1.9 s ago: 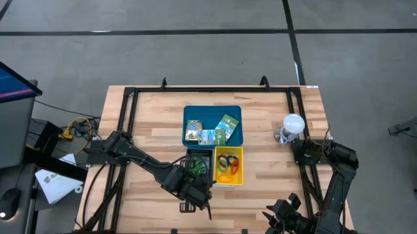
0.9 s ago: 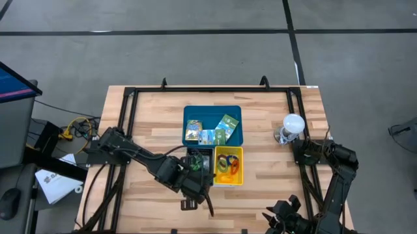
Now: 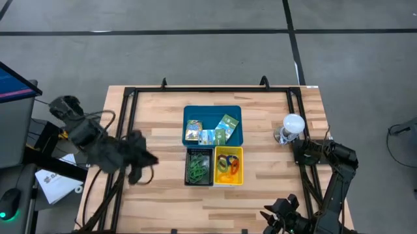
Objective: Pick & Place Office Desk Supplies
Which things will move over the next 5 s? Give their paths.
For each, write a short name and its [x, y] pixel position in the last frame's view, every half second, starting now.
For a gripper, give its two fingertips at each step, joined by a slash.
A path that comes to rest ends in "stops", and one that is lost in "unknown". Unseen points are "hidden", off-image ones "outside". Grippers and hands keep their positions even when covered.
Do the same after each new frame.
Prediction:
robot's left gripper: [159, 158]/[159, 161] [181, 133]/[181, 136] [162, 136]/[162, 139] [162, 142]/[161, 144] [165, 139]/[165, 141] stops
robot's right gripper: [260, 212]/[264, 207] [251, 209]/[255, 204] [242, 204]/[246, 201] [240, 205]/[244, 202] [240, 208]/[245, 205] [205, 199]/[207, 193] [183, 159]/[182, 152] [171, 146]/[170, 139] [196, 119]/[196, 114] [243, 138]/[242, 134] [256, 140]/[256, 136]

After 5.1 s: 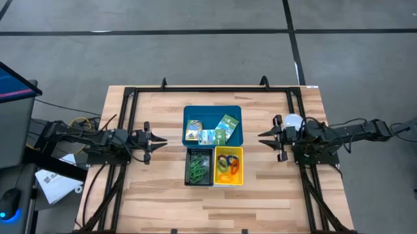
robot's right gripper: [258, 140]/[258, 136] [265, 142]/[265, 137] [267, 144]/[266, 140] [263, 148]/[263, 144] stops

